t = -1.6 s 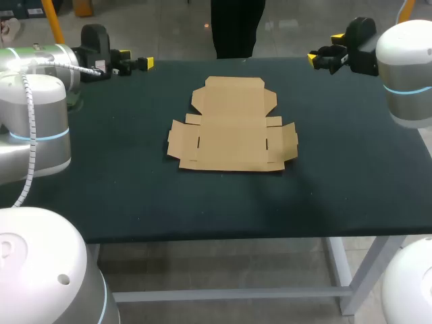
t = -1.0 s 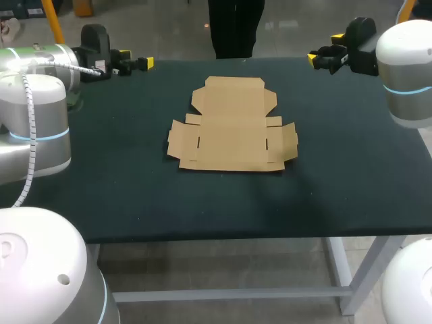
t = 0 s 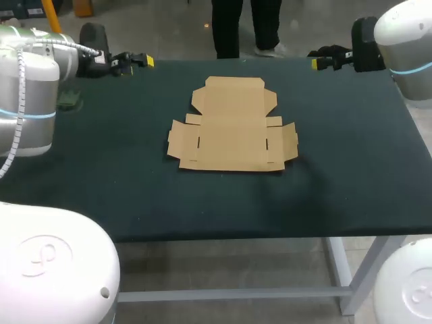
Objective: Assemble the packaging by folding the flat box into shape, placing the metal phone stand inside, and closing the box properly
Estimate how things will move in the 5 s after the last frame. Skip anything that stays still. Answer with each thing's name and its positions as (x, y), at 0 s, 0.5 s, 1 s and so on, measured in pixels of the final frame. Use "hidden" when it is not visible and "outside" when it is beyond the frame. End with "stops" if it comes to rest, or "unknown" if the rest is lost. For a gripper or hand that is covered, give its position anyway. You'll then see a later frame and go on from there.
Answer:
flat cardboard box: (233, 128) (233, 128) (233, 128) (233, 128) (233, 128) (233, 128) (233, 128) (232, 127) (226, 128) (217, 136) (214, 141)
robot's left gripper: (137, 67) (137, 77) (139, 77) (149, 99) (156, 113) (160, 119) (166, 128) (172, 133) (164, 132) (153, 141) (149, 145)
robot's right gripper: (330, 62) (334, 78) (333, 79) (327, 94) (323, 105) (322, 119) (322, 125) (322, 127) stops

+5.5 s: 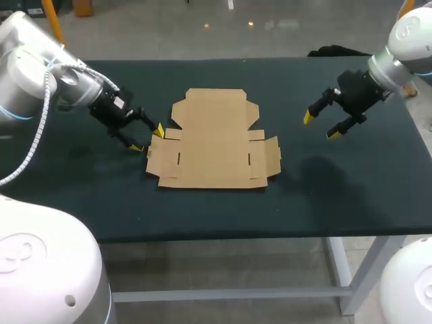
flat cardboard box: (214, 142) (215, 142) (216, 142) (215, 147) (213, 154) (212, 158) stops
robot's left gripper: (149, 140) (148, 139) (155, 145) (155, 152) (151, 160) (148, 164) (148, 161) (138, 143) (134, 134) (133, 133) (143, 129)
robot's right gripper: (321, 128) (321, 128) (315, 134) (316, 136) (318, 138) (318, 138) (317, 138) (312, 123) (298, 115) (294, 119) (288, 123)

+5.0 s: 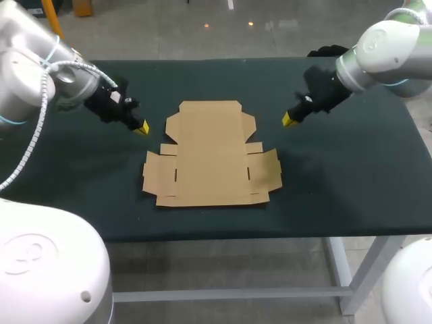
robot's left gripper: (143, 129) (145, 136) (147, 138) (149, 138) (151, 138) (152, 141) (153, 144) (155, 146) (156, 145) (159, 145) (161, 145)
robot's right gripper: (288, 123) (278, 128) (277, 130) (272, 135) (273, 141) (269, 142) (268, 144) (267, 145) (265, 144) stops

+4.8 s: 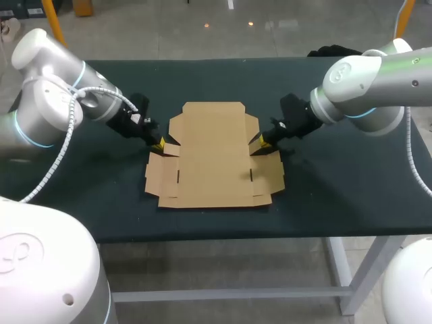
robot's left gripper: (160, 144) (165, 146) (168, 146) (170, 146) (175, 145) (180, 145) (183, 147) (186, 149) (187, 150) (186, 148) (169, 135)
robot's right gripper: (263, 144) (261, 144) (260, 144) (259, 144) (256, 142) (253, 144) (252, 145) (250, 146) (247, 150) (247, 147) (264, 138)

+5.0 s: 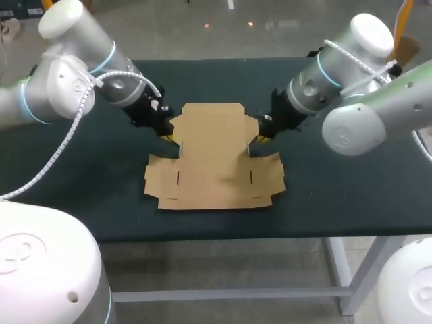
robot's left gripper: (169, 135) (156, 128) (151, 142) (148, 169) (145, 193) (148, 207) (150, 209) (149, 209) (151, 208) stops
robot's right gripper: (264, 138) (277, 129) (284, 141) (295, 163) (298, 187) (296, 198) (291, 200) (287, 202) (283, 203) (281, 203) (277, 203)

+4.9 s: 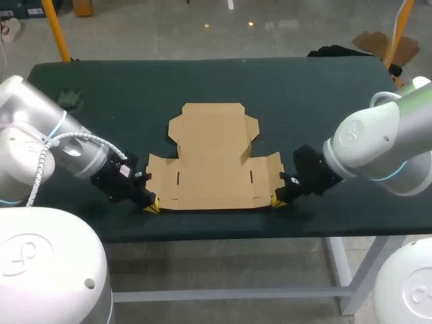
robot's left gripper: (154, 207) (155, 206) (158, 205) (163, 202) (170, 199) (175, 199) (178, 199) (182, 200) (184, 202) (187, 203) (188, 205)
robot's right gripper: (278, 203) (275, 201) (275, 199) (273, 197) (270, 196) (267, 196) (264, 195) (262, 195) (260, 196) (258, 197) (256, 199)

